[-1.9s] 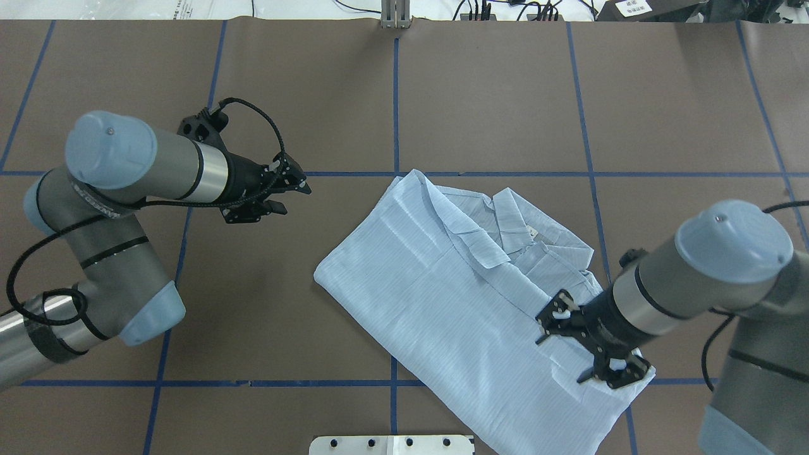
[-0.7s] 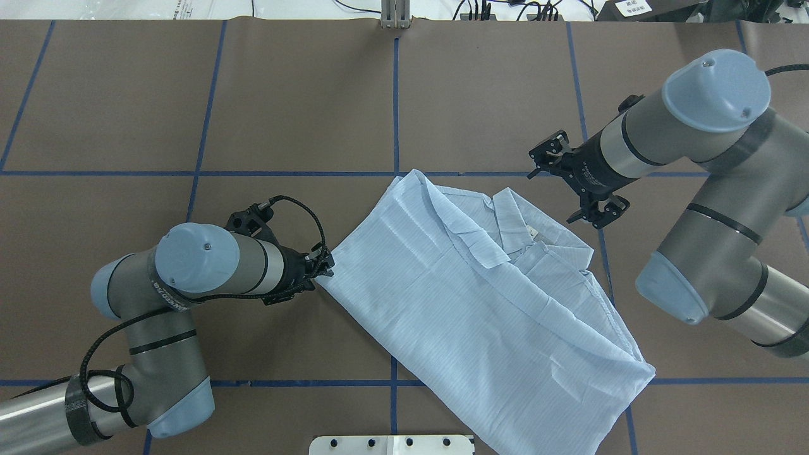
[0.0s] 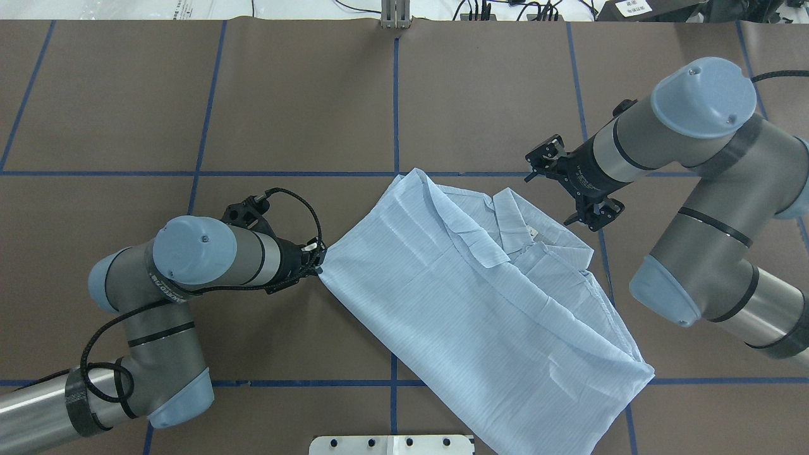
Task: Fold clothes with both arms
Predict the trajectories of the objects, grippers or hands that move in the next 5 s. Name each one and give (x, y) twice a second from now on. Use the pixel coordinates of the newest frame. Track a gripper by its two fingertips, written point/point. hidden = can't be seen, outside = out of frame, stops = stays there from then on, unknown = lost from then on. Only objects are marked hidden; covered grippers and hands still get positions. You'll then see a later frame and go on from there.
light blue shirt: (487, 308) (431, 281) (391, 241) stops
robot's left gripper: (318, 267)/(318, 267) (293, 175)/(293, 175) (297, 102)/(297, 102) (292, 93)/(308, 79) (252, 90)/(269, 74) (240, 91)/(257, 74) (240, 91)/(257, 74) (240, 90)/(257, 73) (238, 87)/(255, 70) (235, 85)/(252, 68) (231, 82)/(248, 66)
robot's right gripper: (530, 180)/(566, 219) (522, 182)/(559, 221) (502, 186)/(539, 223) (457, 214)/(496, 246) (433, 285)/(482, 294) (426, 327)/(473, 315) (440, 321)/(485, 303) (491, 311)/(535, 290) (521, 300)/(566, 279) (470, 296)/(520, 299) (439, 323)/(476, 358)

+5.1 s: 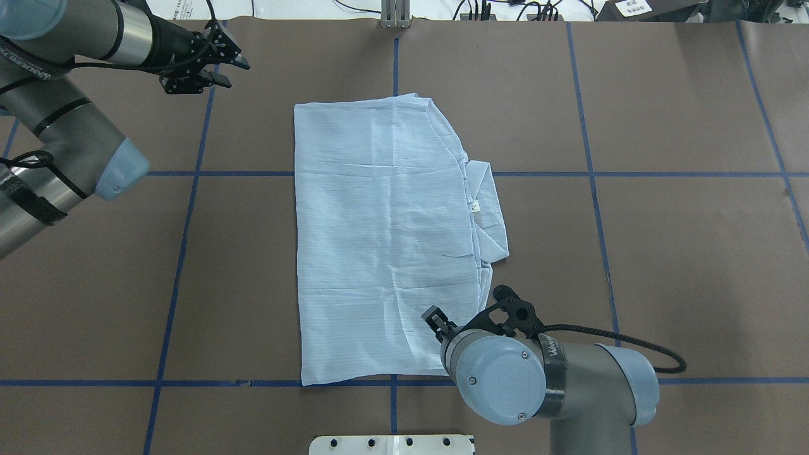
robot's right gripper: (438, 324)/(472, 362) (435, 328)/(459, 370) (433, 330)/(456, 371) (439, 335)/(461, 375) (440, 339)/(455, 366) (446, 352)/(447, 352) (446, 349)/(454, 364) (446, 346)/(463, 375) (447, 349)/(461, 372) (451, 358)/(454, 363) (451, 353)/(451, 353)

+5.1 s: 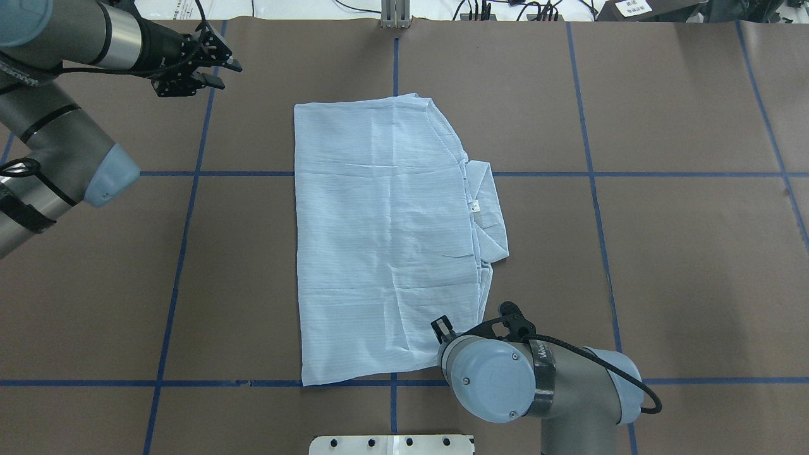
robot's left gripper: (224, 84)/(240, 68) (227, 97)/(242, 78) (266, 199)/(280, 179) (298, 300)/(312, 280) (296, 368)/(311, 348) (296, 384)/(312, 364) (300, 386)/(314, 367) (302, 386)/(313, 370) (309, 378)/(309, 378) (315, 377)/(315, 376) (311, 365)/(311, 364)

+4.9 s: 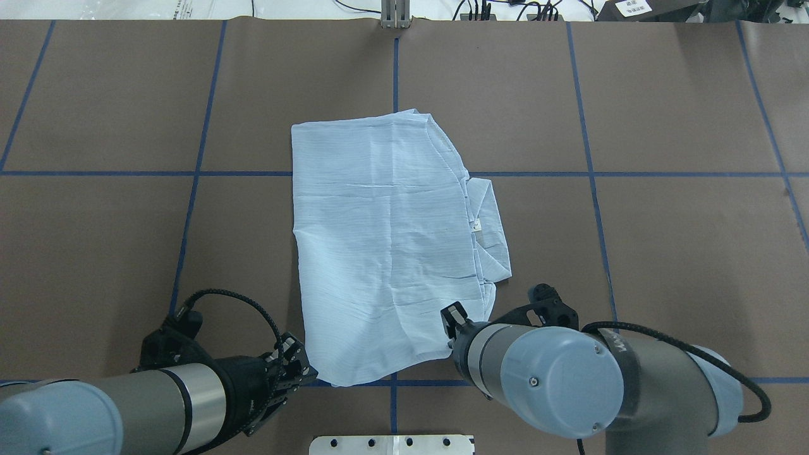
light blue shirt: (392, 245) (391, 213) (386, 199) (383, 185) (381, 170) stops
robot's left gripper: (313, 369)/(313, 369) (307, 273)/(307, 273) (294, 169)/(294, 169) (290, 106)/(290, 106) (287, 95)/(287, 95) (282, 96)/(287, 92) (255, 90)/(283, 65) (201, 99)/(241, 86) (35, 75)/(79, 83) outside outside
robot's right gripper: (455, 342)/(455, 343) (444, 248)/(444, 249) (425, 167)/(425, 168) (409, 122)/(410, 122) (414, 110)/(414, 110) (414, 96)/(422, 109) (426, 63)/(456, 92) (510, 68)/(552, 86) (648, 53)/(697, 64) (771, 70)/outside outside

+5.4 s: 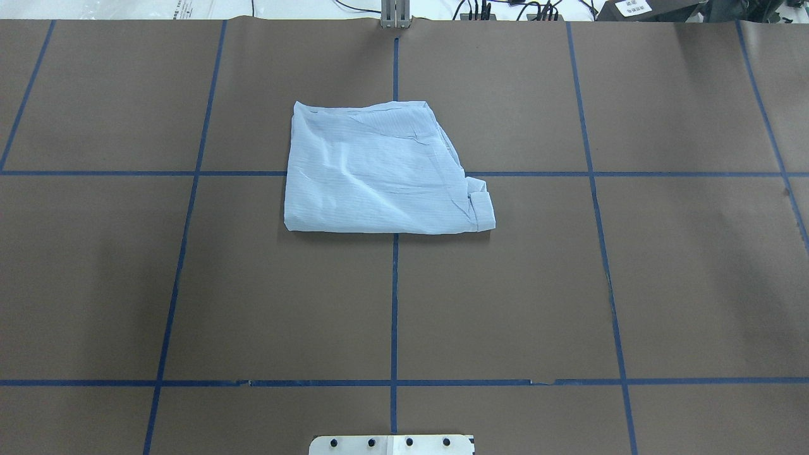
robot's right gripper: outside outside (806, 140)/outside (803, 135)/outside stops

